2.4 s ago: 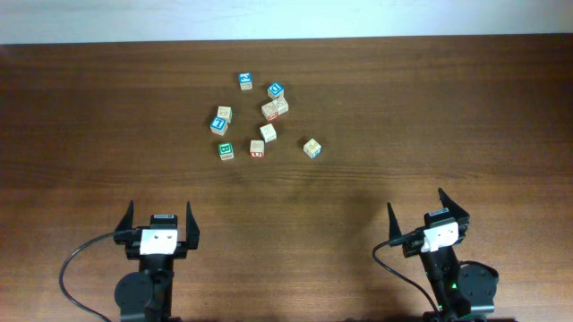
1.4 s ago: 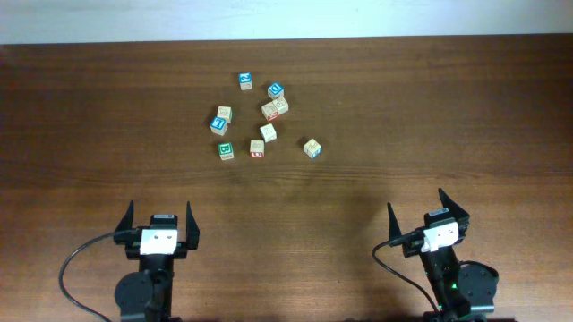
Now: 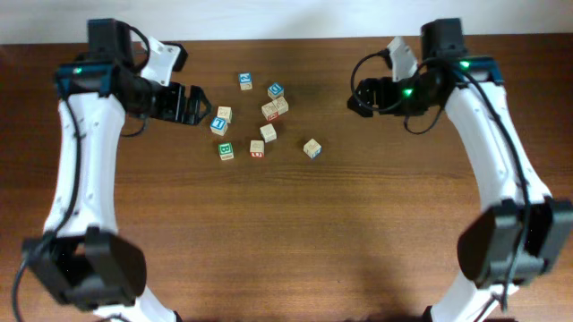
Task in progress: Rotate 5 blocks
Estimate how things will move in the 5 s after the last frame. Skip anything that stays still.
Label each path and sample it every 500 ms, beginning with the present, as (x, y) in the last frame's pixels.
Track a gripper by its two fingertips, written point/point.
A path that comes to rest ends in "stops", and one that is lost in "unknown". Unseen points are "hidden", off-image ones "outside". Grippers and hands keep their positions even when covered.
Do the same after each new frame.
wooden block with blue side: (312, 148) (312, 148) (316, 153) (324, 177) (328, 187) stops
plain cream wooden block: (269, 132) (269, 132) (269, 132) (269, 132) (269, 132) hidden hidden (294, 167) (296, 175) (305, 186) (311, 188)
robot's left gripper: (170, 101)/(210, 108) (160, 113)/(201, 109) (153, 115)/(195, 109) stops
robot's right gripper: (348, 105)/(382, 104) (295, 135)/(320, 129) (308, 149)/(317, 145) (317, 180)/(335, 179) (260, 116)/(284, 114) (267, 133)/(278, 131) (292, 184)/(309, 182) (285, 146)/(294, 144) (291, 170)/(299, 168) (292, 178)/(303, 173) (288, 192)/(294, 190)

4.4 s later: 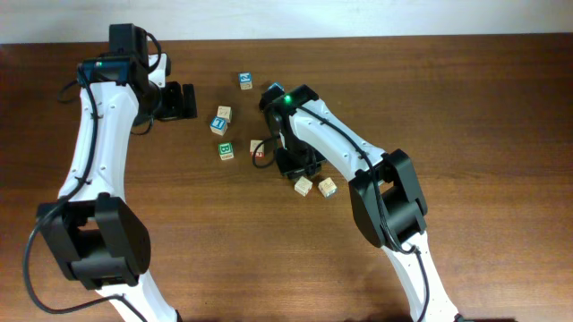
wooden block with blue side: (328, 187) (328, 187) (332, 186) (348, 186) (353, 186) (344, 183) (329, 178) (328, 178) hidden hidden (328, 175)
plain cream wooden block: (304, 186) (309, 188) (319, 187) (336, 180) (341, 179) (332, 178) (316, 176) stops
robot's right gripper: (296, 181)/(306, 177) (285, 189)/(291, 187) (298, 196)/(304, 194) (314, 166)/(322, 165) (369, 135)/(379, 136) (361, 192)/(369, 194) (338, 174)/(350, 173) (339, 178)/(348, 179) (329, 191)/(338, 190) (327, 189)/(336, 189) (244, 138)/(265, 136)

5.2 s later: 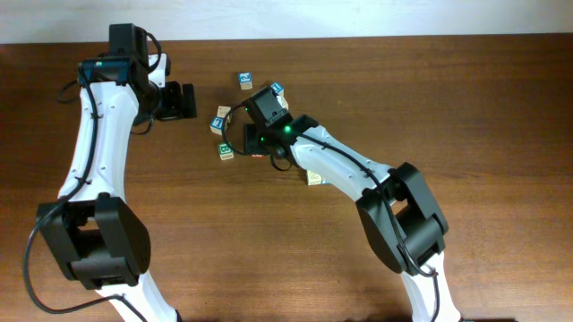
wooden block with red side: (257, 148) (270, 161) (292, 185) (292, 185) hidden (304, 178) stops
wooden block with green side: (280, 106) (280, 106) (280, 106) hidden (280, 106) (280, 106) hidden hidden hidden hidden (285, 157)
wooden block with red letter: hidden hidden hidden hidden (269, 111) hidden hidden hidden hidden hidden (270, 157)
robot's right gripper: (246, 141)/(268, 140) (258, 152)/(270, 151) (281, 179)/(294, 178) (265, 167)/(278, 164) (268, 202)/(279, 196) (277, 187)/(288, 182) (280, 178)/(295, 173) (263, 104)/(283, 95) (265, 109)/(285, 101) (271, 163)/(291, 159) (279, 146)/(297, 144)

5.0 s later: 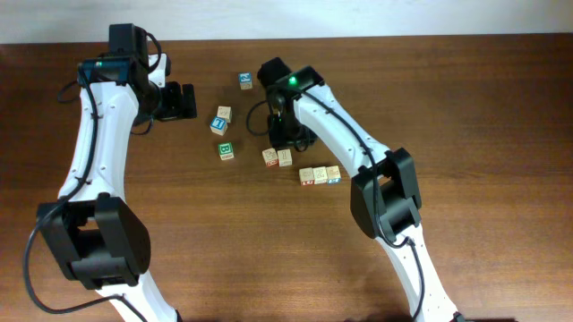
wooden block with green side: (285, 157) (289, 166) (290, 169) (290, 172) (292, 175) (293, 176) (293, 176) (293, 176) (297, 179) (302, 182) (304, 181)
wooden block with red letter: (270, 157) (270, 157) (269, 157) (269, 157) (268, 157) (268, 157) (270, 159) (276, 167) (281, 176) (288, 183) (291, 182)
robot's right gripper: (279, 146)/(297, 144) (282, 165)/(298, 163) (281, 154)/(291, 152) (285, 162)/(285, 162) (290, 166)/(290, 166) (263, 133)/(271, 131) (260, 139)/(261, 139) (268, 160)/(268, 160) (269, 171)/(269, 171) (275, 185)/(276, 185) (262, 119)/(272, 116)

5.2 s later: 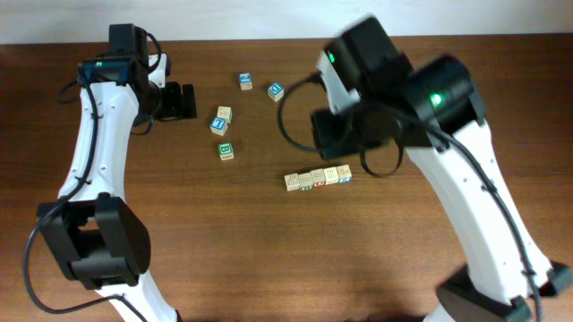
robot's left gripper: (152, 116)/(194, 109) (152, 116)/(194, 109) (152, 116)/(194, 109) (152, 116)/(194, 109) (153, 116)/(195, 109) (189, 113)/(221, 107) (208, 127)/(236, 119) (232, 152)/(239, 150) (272, 178)/(272, 178) (282, 180)/(282, 180) (280, 176)/(280, 176)
robot's right gripper: (313, 141)/(321, 139) (315, 203)/(321, 203) (305, 199)/(311, 200) (300, 190)/(306, 191) (350, 143)/(358, 143) (367, 171)/(373, 172) (347, 170)/(351, 170) (355, 161)/(361, 162) (359, 168)/(364, 168) (360, 171)/(363, 171) (347, 178)/(350, 178)

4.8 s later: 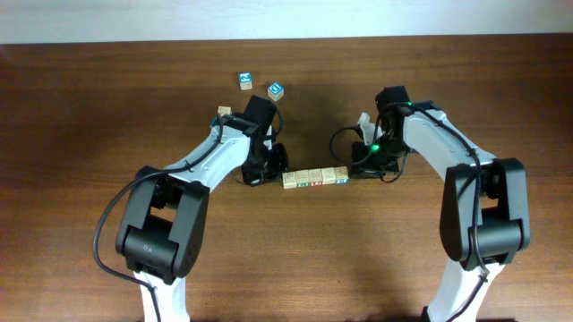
wooden block with blue side: (341, 174) (325, 176) (314, 178) (318, 179) stops
plain cream wooden block: (329, 176) (312, 175) (301, 177) (304, 177) stops
wooden block with red side: (315, 178) (299, 175) (287, 176) (291, 177) stops
wooden block with green side: (303, 179) (286, 175) (275, 176) (278, 177) stops
wooden block with red letter: (289, 180) (273, 175) (261, 175) (265, 177) stops
robot's left gripper: (282, 177)/(282, 177) (267, 174)/(267, 174) (256, 175)/(256, 175) (257, 178)/(257, 178) (253, 179)/(253, 179) (253, 176)/(253, 176) (253, 176)/(253, 176) (253, 176)/(253, 176) (253, 174)/(253, 174) (254, 173)/(254, 173) (260, 174)/(260, 174)
robot's right gripper: (350, 176)/(353, 176) (332, 179)/(335, 179) (324, 179)/(331, 181) (329, 181)/(337, 182) (338, 175)/(339, 175) (327, 194)/(327, 194) (323, 193)/(324, 193) (323, 192)/(323, 192) (340, 163)/(340, 163) (336, 168)/(336, 169) (336, 174)/(337, 174)

